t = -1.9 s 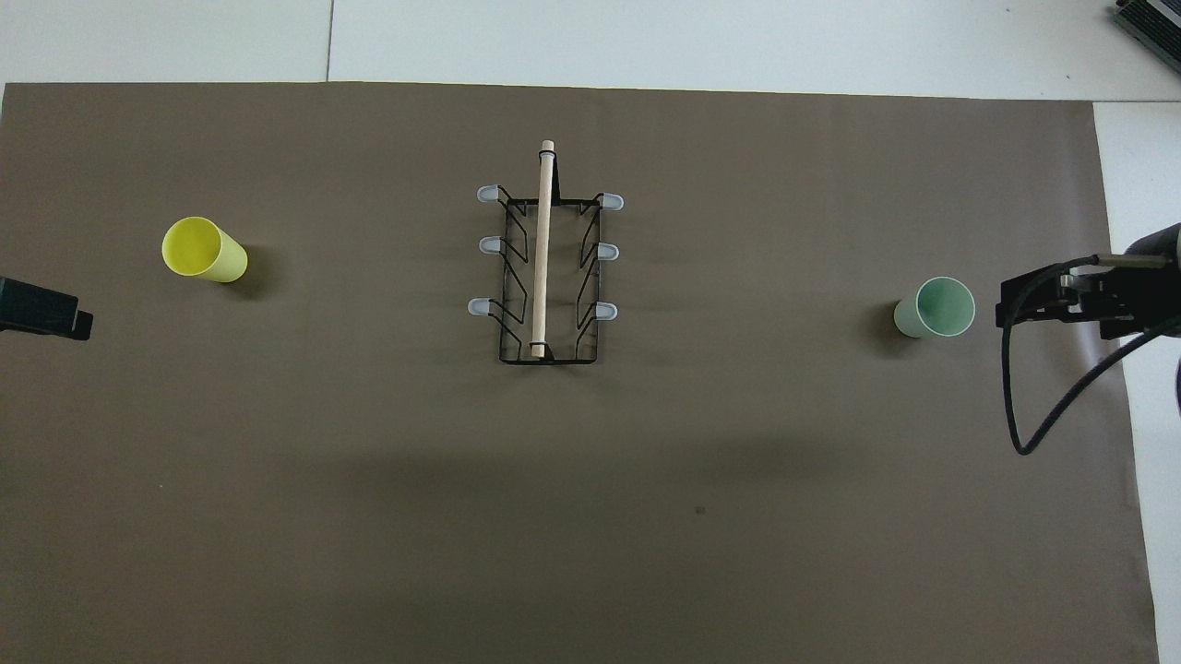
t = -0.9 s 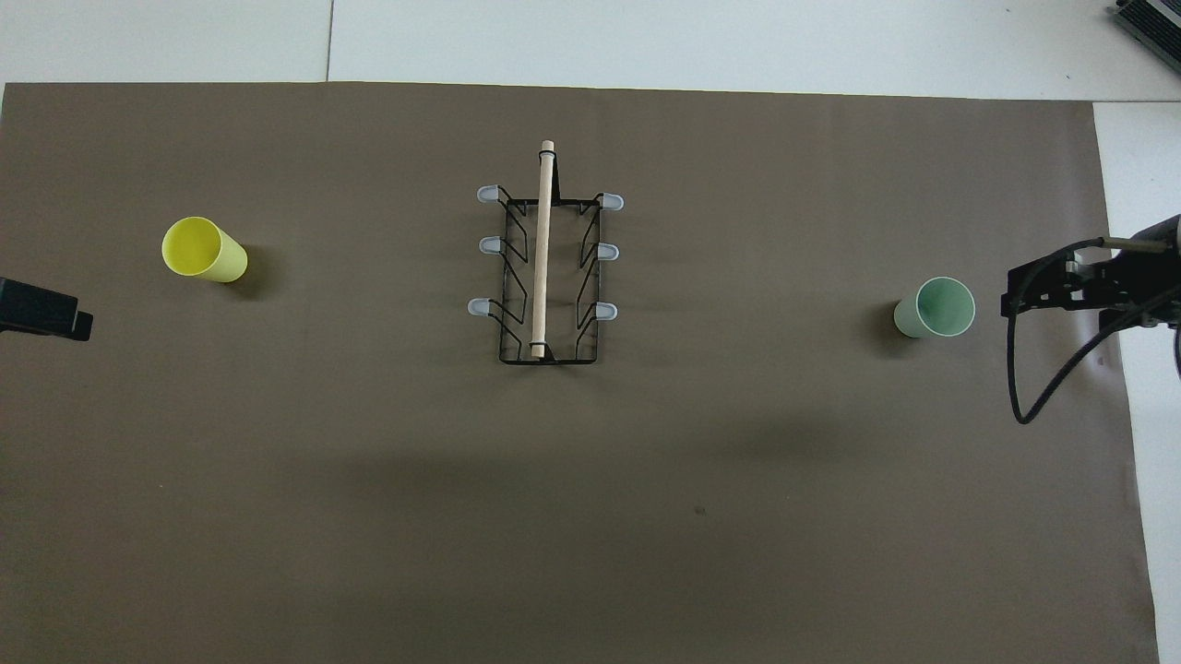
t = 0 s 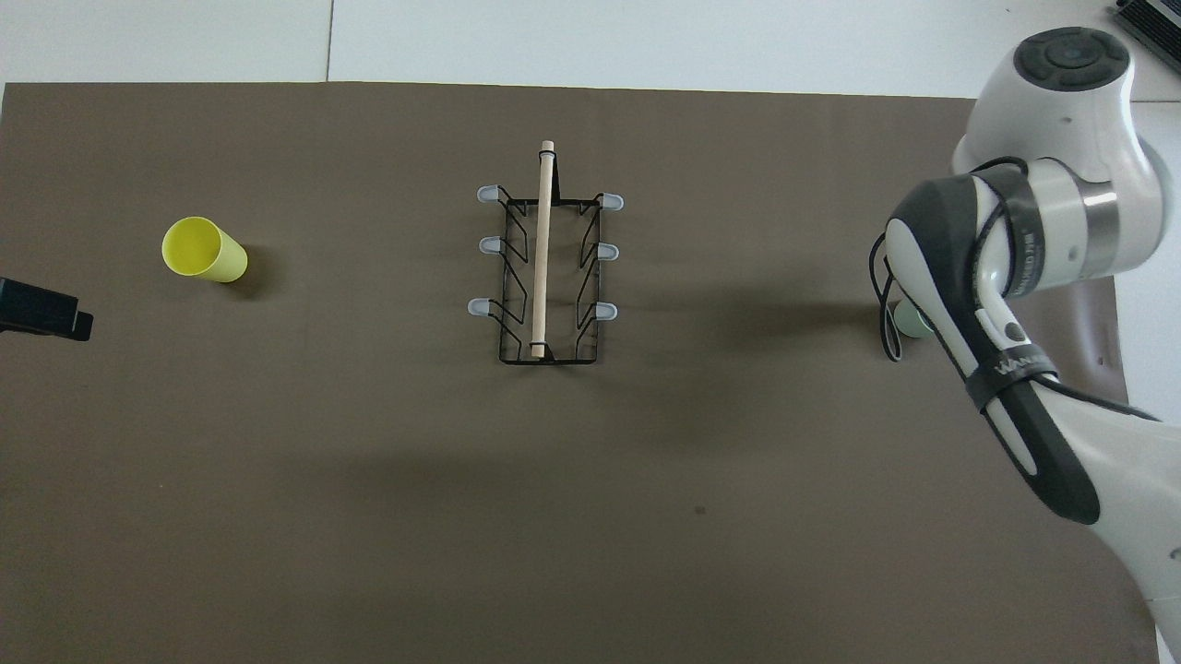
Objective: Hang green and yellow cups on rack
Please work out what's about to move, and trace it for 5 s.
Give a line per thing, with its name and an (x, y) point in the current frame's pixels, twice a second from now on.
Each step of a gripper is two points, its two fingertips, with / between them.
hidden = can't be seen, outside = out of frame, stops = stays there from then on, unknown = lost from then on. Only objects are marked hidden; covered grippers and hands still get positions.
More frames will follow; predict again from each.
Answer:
pale green cup: (936, 308) (936, 308) (936, 308) (936, 308) (937, 308) (941, 310) (943, 296) (945, 283) (942, 282) hidden (880, 266)
robot's left gripper: (76, 326)/outside (76, 326)/outside (76, 326)/outside (76, 326)/outside (76, 326)/outside (72, 311)/outside (82, 254)/outside (120, 196)/(40, 214) (148, 165)/(98, 216) (141, 152)/(119, 220) (135, 176)/(135, 242)
robot's right gripper: (975, 256)/(903, 286) (921, 267)/(893, 328) (901, 269)/(905, 333) (908, 274)/(919, 336) (919, 288)/(928, 350) (931, 281)/(941, 341) (943, 279)/(950, 326) (941, 256)/(932, 306) (932, 257)/(912, 309) (931, 263)/(897, 316) (921, 255)/(880, 303)

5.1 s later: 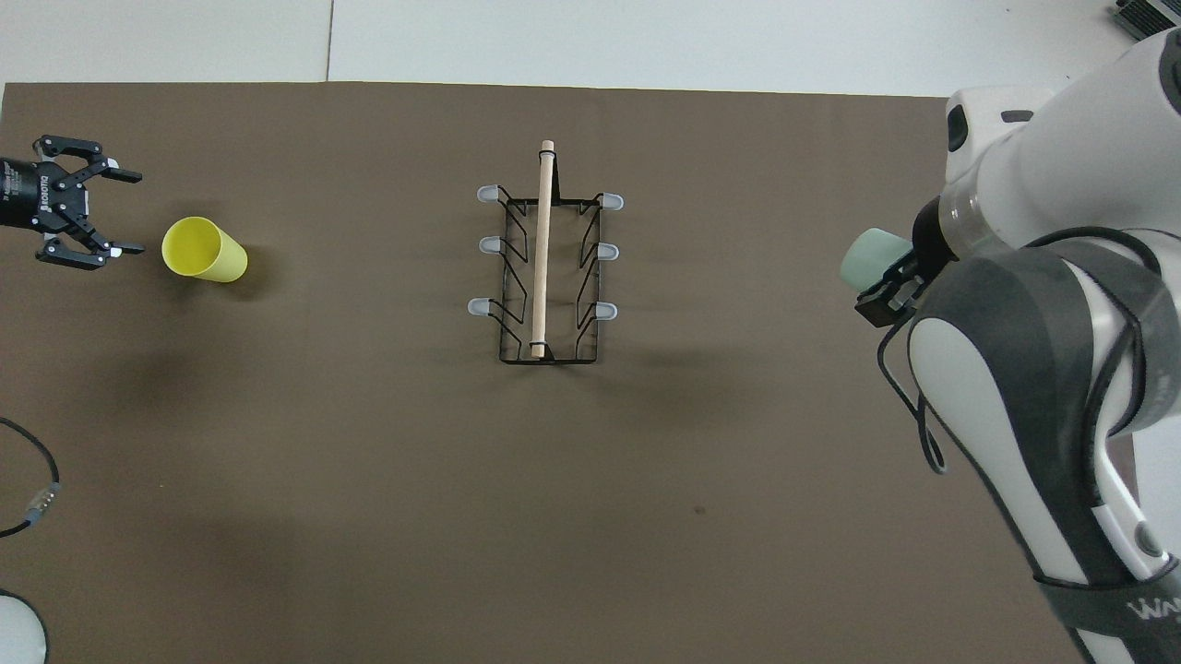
yellow cup: (205, 251) (205, 251) (205, 251) (205, 251) (205, 251) (205, 251) (210, 249) (210, 249) (200, 244) (182, 233) (171, 225)
pale green cup: (880, 266) (813, 230) (754, 221) (702, 254) (669, 288) (638, 287) (616, 293) (612, 297) (605, 300) (601, 303) (600, 308)
robot's left gripper: (134, 180)/(138, 246) (139, 215)/(152, 274) (142, 220)/(162, 276) (145, 216)/(169, 270) (167, 223)/(188, 279) (204, 226)/(222, 284) (211, 226)/(231, 284) (219, 230)/(234, 277) (210, 223)/(224, 269) (192, 201)/(198, 254) (181, 184)/(177, 240)
robot's right gripper: (913, 254)/(871, 300) (843, 228)/(797, 264) (775, 207)/(730, 225) (710, 250)/(669, 264) (664, 274)/(627, 298) (640, 265)/(601, 299) (625, 271)/(585, 309) (621, 273)/(581, 312) (611, 273)/(571, 313) (612, 277)/(573, 317) (612, 287)/(573, 327)

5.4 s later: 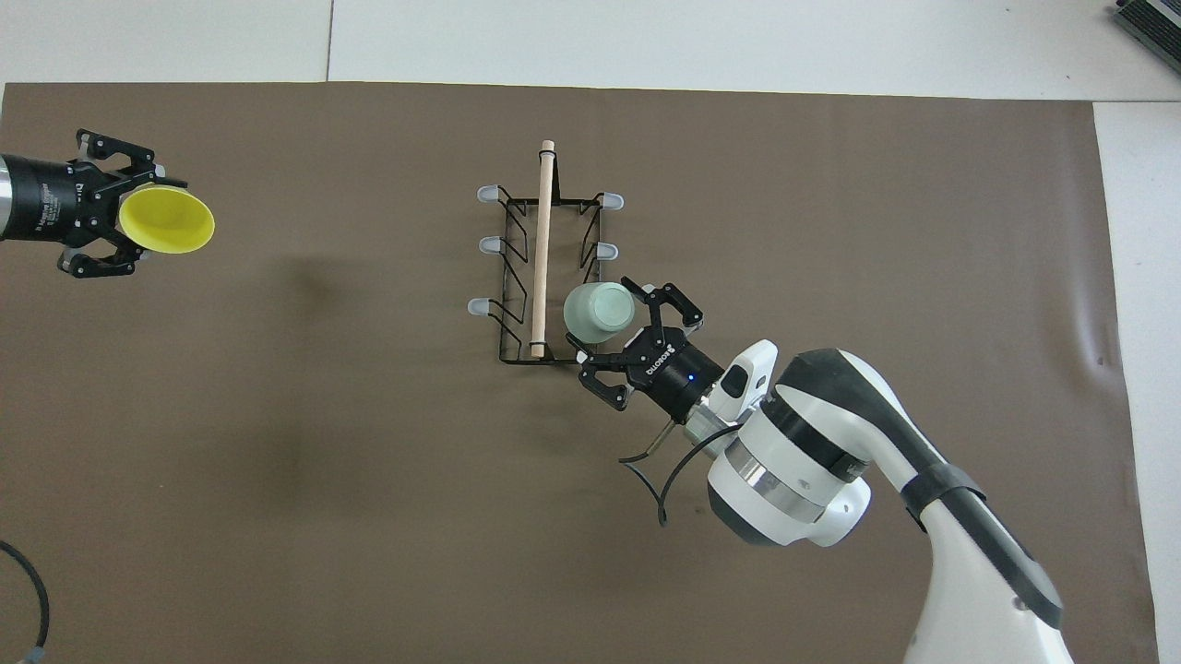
yellow cup: (164, 220) (209, 216) (283, 226) (329, 214) (375, 226) (406, 256) (425, 279) (430, 291) (434, 295) (443, 286) (458, 289)
robot's left gripper: (189, 180)/(177, 236) (242, 180)/(213, 232) (296, 188)/(252, 232) (350, 168)/(311, 215) (408, 210)/(367, 253) (436, 233)/(395, 273) (443, 252)/(404, 293) (455, 268)/(417, 309) (449, 258)/(410, 298) (456, 252)/(419, 292) (478, 261)/(441, 300)
robot's right gripper: (620, 278)/(570, 330) (692, 253)/(631, 305) (808, 205)/(748, 263) (870, 178)/(821, 247) (920, 207)/(889, 281) (937, 234)/(901, 304) (916, 262)/(856, 318) (999, 271)/(906, 302) (1128, 304)/(1018, 317) (1144, 325)/(1037, 331) (1118, 314)/(1017, 318)

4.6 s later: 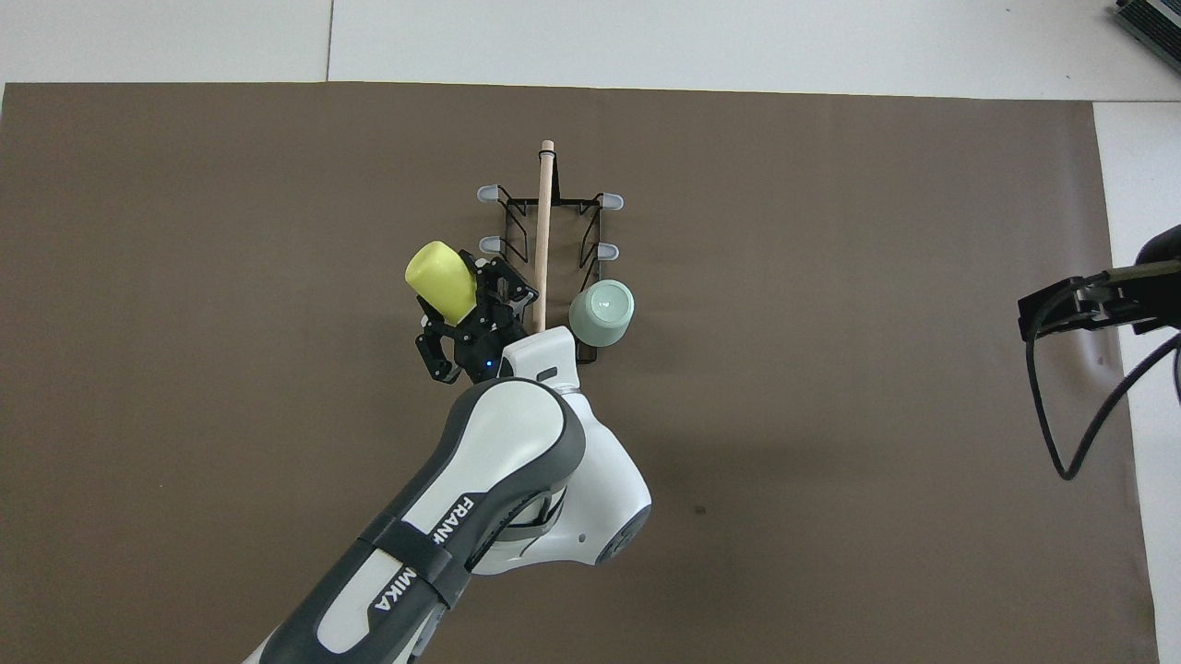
yellow cup: (445, 284) (462, 290) (467, 295) (479, 305) (486, 313) stops
robot's left gripper: (460, 254)/(424, 293) (479, 262)/(441, 301) (485, 266)/(447, 304) (492, 260)/(441, 313) (479, 235)/(416, 287) (446, 222)/(370, 261) (384, 180)/(302, 208) (325, 173)/(237, 191) (264, 195)/(169, 199) (175, 249)/(73, 236) (131, 280)/(30, 267)

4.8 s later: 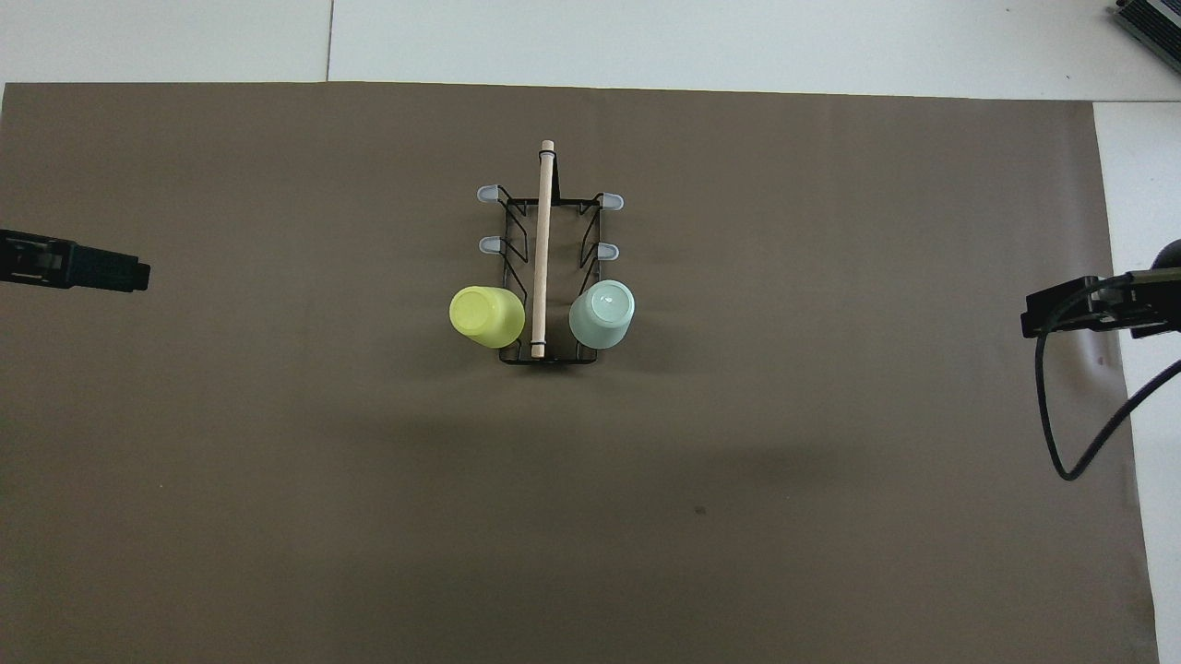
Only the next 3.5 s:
robot's left gripper: (137, 273)/(36, 260) (129, 291)/(27, 277) (137, 323)/(35, 307) (128, 330)/(23, 315) stops

